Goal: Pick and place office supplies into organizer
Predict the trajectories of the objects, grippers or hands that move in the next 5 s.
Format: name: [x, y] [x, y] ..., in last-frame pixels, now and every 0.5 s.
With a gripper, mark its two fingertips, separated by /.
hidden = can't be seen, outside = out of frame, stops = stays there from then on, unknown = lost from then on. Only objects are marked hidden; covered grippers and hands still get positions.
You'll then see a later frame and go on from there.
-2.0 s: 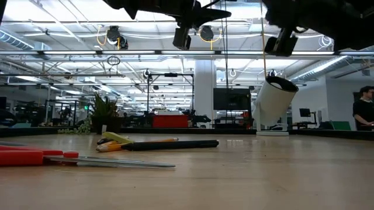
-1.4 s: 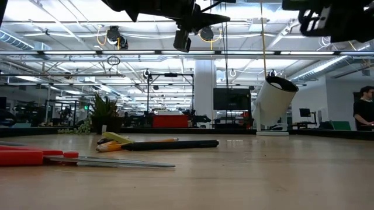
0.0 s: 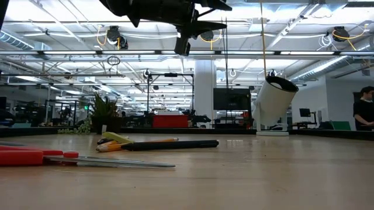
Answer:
robot's left gripper: [228, 26]/[232, 10] [228, 20]/[231, 4] [228, 16]/outside [227, 13]/outside [227, 14]/outside [215, 10]/outside [173, 13]/[177, 0] [167, 5]/outside [167, 5]/outside [168, 2]/outside [169, 1]/outside
robot's right gripper: outside outside outside outside outside [347, 2]/[343, 34] [236, 17]/[229, 33] [206, 36]/[195, 46] [207, 93]/[194, 97] [213, 134]/[201, 132] [207, 145]/[200, 143]

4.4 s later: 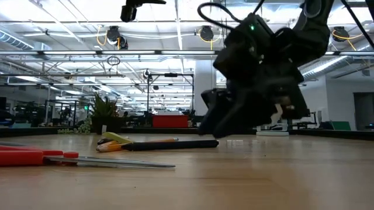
black pen: [170, 145] [170, 145] [168, 142] [166, 125] [164, 87] [165, 48] [169, 22] [174, 11] [178, 7] hidden hidden
robot's left gripper: [168, 3]/outside [169, 1]/outside [169, 1]/outside outside outside [128, 8]/outside [137, 12]/outside outside outside outside outside
robot's right gripper: [216, 129]/[202, 128] [208, 145]/[200, 143] [205, 146]/[204, 145] [200, 130]/[198, 131] [193, 86]/[192, 86] [192, 54]/[191, 55] [192, 23]/[192, 25] [191, 12]/[190, 13] [191, 11]/[190, 12] [193, 2]/[192, 4] outside

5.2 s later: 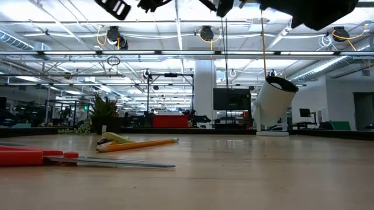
robot's left gripper: outside outside outside outside outside outside outside outside outside outside [200, 3]/outside

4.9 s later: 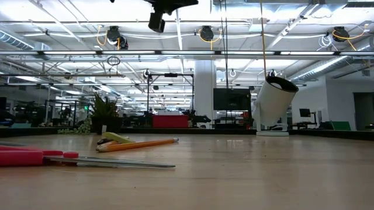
robot's left gripper: [200, 1]/outside [200, 7]/outside [200, 7]/outside [200, 6]/outside [200, 4]/outside outside [192, 13]/[197, 1] [132, 62]/[133, 54] [123, 114]/[118, 113] [127, 119]/[117, 118] [113, 140]/[100, 140]

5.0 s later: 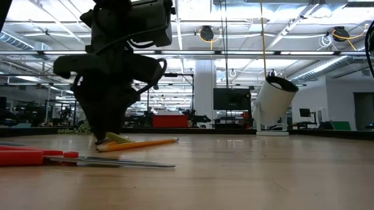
yellow eraser: [120, 138] [120, 139] [121, 140] [133, 138] [136, 138] [136, 138] [136, 138] [136, 138] [136, 138] [137, 136] [140, 116]
orange pencil: [112, 143] [112, 143] [110, 143] [120, 143] [123, 143] stops
robot's left gripper: [114, 140]/[101, 140] [115, 140]/[102, 140] [117, 139]/[113, 139] [115, 139]/[113, 139] [117, 137]/[122, 135] [134, 135]/[150, 131] [129, 138]/[142, 138] [126, 144]/[140, 145] [128, 145]/[139, 146] [130, 146]/[133, 146] [137, 124]/[141, 123]

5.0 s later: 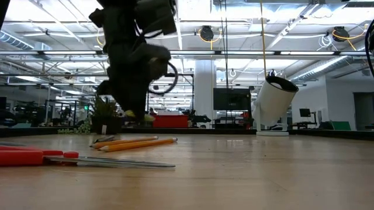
yellow eraser: [140, 116] [189, 74] [219, 43] [248, 30] [321, 33] hidden [373, 68] hidden hidden hidden hidden
robot's left gripper: [137, 124]/[141, 123] [187, 84]/[192, 78] [222, 49]/[226, 42] [250, 38]/[253, 30] [323, 39]/[328, 28] outside outside outside outside outside [369, 52]/outside

